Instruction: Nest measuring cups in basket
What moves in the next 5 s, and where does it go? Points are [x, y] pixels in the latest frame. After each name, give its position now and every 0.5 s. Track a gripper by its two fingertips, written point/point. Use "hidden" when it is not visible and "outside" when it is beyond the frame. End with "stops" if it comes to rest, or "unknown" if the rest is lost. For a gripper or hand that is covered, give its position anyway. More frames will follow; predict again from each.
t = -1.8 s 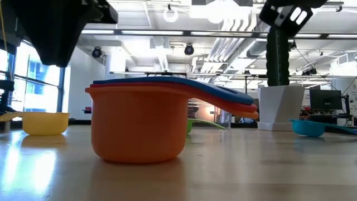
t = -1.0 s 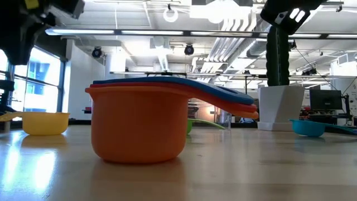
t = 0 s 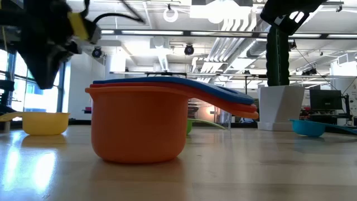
yellow measuring cup: [41, 122] [41, 122] [41, 122] [41, 122] [41, 122] [44, 121] [48, 119] [53, 117] [68, 91] [91, 50] [114, 9]
robot's left gripper: [49, 88]/[45, 88] [41, 86]/[34, 86] [33, 102]/[27, 102] [43, 102]/[38, 103] [51, 105]/[46, 106] [46, 113]/[42, 115] [50, 115]/[46, 117] [46, 118]/[45, 118] [52, 78]/[52, 78] outside outside
robot's right gripper: [271, 11]/[271, 11] [273, 12]/[273, 12] [272, 12]/[272, 12] [272, 12]/[272, 12] [271, 12]/[271, 12] [272, 12]/[272, 12] [271, 11]/[271, 11] [277, 8]/[277, 8] [280, 7]/[280, 7] outside outside

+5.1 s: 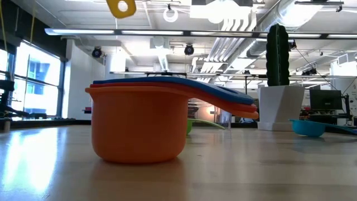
yellow measuring cup: [118, 1] [72, 8] [31, 31] [3, 103] [10, 113] [12, 123] [12, 130] stops
robot's left gripper: outside outside outside outside outside outside outside [41, 97]/[26, 97] [50, 102]/[37, 104] [53, 104]/[41, 104] [54, 105]/[41, 105]

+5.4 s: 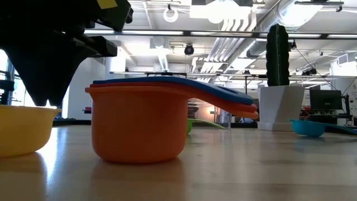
yellow measuring cup: [12, 130] [12, 130] [12, 130] [11, 130] [14, 128] [19, 119] [10, 84] [19, 55] [27, 26] [44, 2] [90, 0]
robot's left gripper: [52, 105]/[42, 105] [44, 105]/[32, 105] [53, 105]/[31, 105] [41, 131]/[16, 135] [35, 133]/[31, 134] [46, 124]/[46, 124] [1, 101]/outside outside outside outside [50, 19]/[52, 18]
robot's right gripper: outside outside outside outside outside outside outside [190, 10]/[190, 10] [188, 7]/[188, 7] [226, 56]/[226, 56] [249, 54]/[249, 54]

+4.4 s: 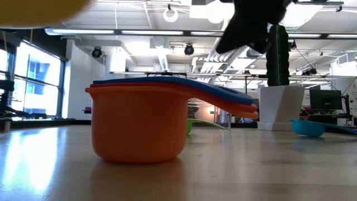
orange measuring cup: [146, 121] [146, 121] [146, 121] [146, 121] [143, 121] [129, 120] [114, 120] [114, 120] [102, 124] [92, 122] [90, 122]
red measuring cup: [151, 111] [151, 111] [151, 111] [151, 111] [147, 111] [133, 110] [118, 110] [118, 110] [102, 112] [89, 110] [86, 110]
dark blue measuring cup: [153, 102] [153, 102] [153, 102] [153, 102] [150, 102] [135, 102] [120, 102] [120, 102] [101, 101] [86, 99] [83, 99]
yellow measuring cup: [35, 2] [81, 1] [41, 0] [40, 0] [34, 0] [33, 3] [40, 6] [40, 6] [34, 4] [59, 4] [99, 10]
robot's left gripper: outside [61, 28]/[63, 27] outside outside outside outside outside outside outside [1, 20]/[3, 20] [64, 26]/[66, 26]
robot's right gripper: [218, 52]/[218, 52] [249, 53]/[249, 53] [244, 50]/[244, 50] [219, 101]/[219, 101] [202, 124]/[202, 124] [167, 98]/[167, 98] [187, 117]/[187, 117] [197, 107]/[197, 107] [150, 103]/[150, 103] [137, 116]/[137, 116] [207, 77]/[207, 77]

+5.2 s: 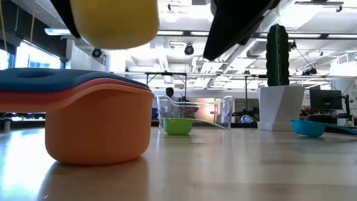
dark blue measuring cup: [83, 99] [83, 99] [83, 99] [83, 99] [83, 99] [83, 99] [83, 99] [84, 99] [90, 100] [96, 100] [99, 100]
yellow measuring cup: [112, 15] [101, 26] [96, 32] [91, 47] [88, 70] [86, 87] [86, 87] [87, 87] [88, 86] stops
robot's left gripper: [77, 37]/[79, 37] [69, 58]/[71, 58] [66, 59]/[68, 58] [60, 60]/[73, 58] [57, 60]/[77, 58] outside outside outside outside/[10, 95] [13, 101]/[21, 93] [14, 83]/[18, 72]
robot's right gripper: [208, 59]/[208, 59] [219, 61]/[219, 61] [221, 62]/[221, 62] [223, 63]/[223, 63] [229, 64]/[229, 64] [236, 66]/[235, 66] [236, 56]/[236, 56] [259, 82]/[259, 82] [216, 100]/[216, 100] [152, 88]/[152, 88] [169, 85]/[169, 85]

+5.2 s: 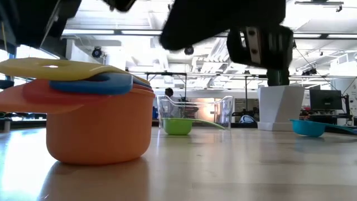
green measuring cup: [182, 126] [182, 126] [182, 126] [182, 126] [182, 126] [182, 126] [182, 126] [181, 121] [172, 95] [157, 52] [153, 16]
robot's left gripper: [20, 46]/[22, 30] [63, 15]/[64, 3] [88, 29]/[90, 26] [78, 49]/[81, 48] [78, 52]/[81, 51] [76, 52]/[78, 50] [76, 52]/[79, 50] [76, 52]/[79, 50] [76, 51]/[76, 50] stops
robot's right gripper: [168, 44]/[168, 45] outside [172, 40]/[172, 40] [179, 69]/[180, 69] [177, 85]/[182, 88] [177, 109]/[181, 110] [180, 125]/[184, 126] [182, 127]/[182, 127] [176, 101]/[176, 101] [168, 72]/[168, 72] [167, 24]/[168, 24]

